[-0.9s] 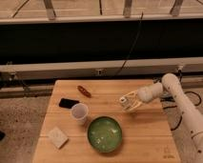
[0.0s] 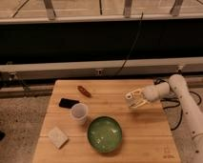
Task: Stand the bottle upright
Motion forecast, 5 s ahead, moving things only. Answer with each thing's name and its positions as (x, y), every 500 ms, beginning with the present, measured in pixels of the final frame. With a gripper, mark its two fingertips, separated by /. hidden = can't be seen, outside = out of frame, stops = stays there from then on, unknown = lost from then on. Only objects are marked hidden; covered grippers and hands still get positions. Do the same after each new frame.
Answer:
clear plastic bottle with white cap: (131, 102) (132, 102) (130, 102) (130, 103) (130, 104) (129, 106) (128, 108) (127, 109) (127, 109) stops
robot's right gripper: (129, 99)/(128, 98) (130, 99)/(129, 97) (128, 99)/(128, 98) (128, 100)/(127, 99) (128, 101)/(127, 99) (125, 104)/(125, 102) (125, 107)/(123, 102) (129, 114)/(121, 97) (130, 116)/(121, 96) stops

